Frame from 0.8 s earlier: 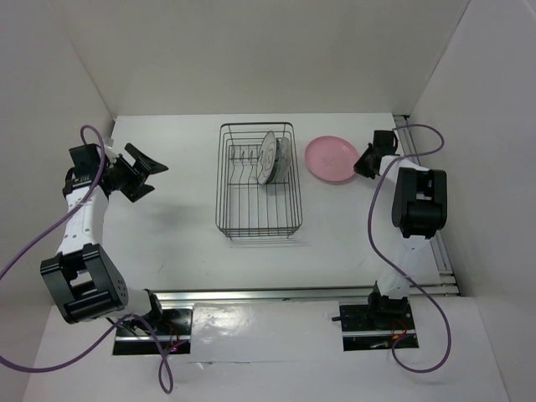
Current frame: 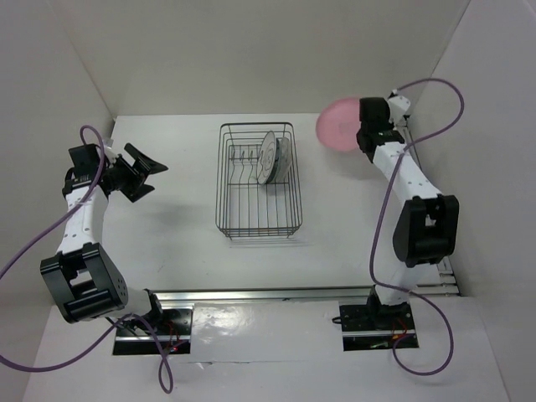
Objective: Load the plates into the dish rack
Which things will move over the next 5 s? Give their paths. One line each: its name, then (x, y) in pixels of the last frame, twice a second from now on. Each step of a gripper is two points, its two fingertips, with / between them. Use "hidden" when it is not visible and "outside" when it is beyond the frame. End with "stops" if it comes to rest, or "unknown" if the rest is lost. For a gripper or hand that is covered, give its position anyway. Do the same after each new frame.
pink plate: (343, 124) (299, 102) (268, 115) (257, 113) (256, 120) (255, 123) (257, 125) (262, 120) (265, 123) (264, 129) (261, 137)
robot's right gripper: (373, 135)/(373, 135) (338, 95)/(338, 95) (281, 115)/(282, 115) (268, 114)/(268, 114) (269, 116)/(270, 116) (268, 119)/(268, 119) (269, 127)/(269, 127) (276, 118)/(276, 118) (278, 118)/(279, 118) (276, 124)/(276, 124) (273, 130)/(274, 130)

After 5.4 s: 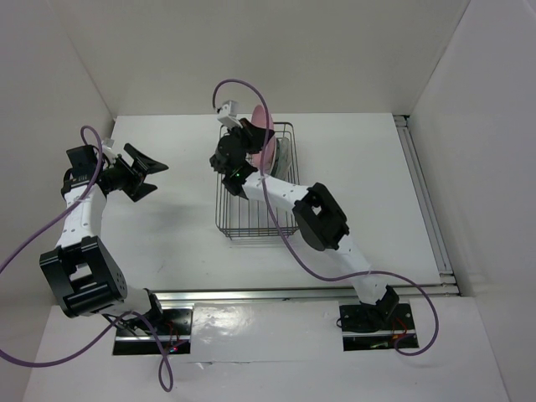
pink plate: (262, 137) (263, 139) (263, 142) (260, 147) (259, 153) stops
robot's left gripper: (156, 186)/(166, 167) (156, 186)/(166, 167) (157, 186)/(167, 167) (157, 186)/(167, 167) (157, 186)/(167, 167) (157, 186)/(167, 167) (157, 186)/(167, 167) (156, 186)/(166, 167) (151, 188)/(161, 168) (150, 188)/(160, 168) (126, 177)/(140, 157)
robot's right gripper: (272, 130)/(273, 130) (270, 132)/(271, 132) (265, 137)/(268, 136) (263, 140)/(268, 138) (261, 144)/(272, 139) (259, 148)/(270, 142) (252, 151)/(261, 142) (246, 144)/(258, 138) (234, 116)/(258, 112) (362, 76)/(398, 79) (379, 132)/(405, 146)

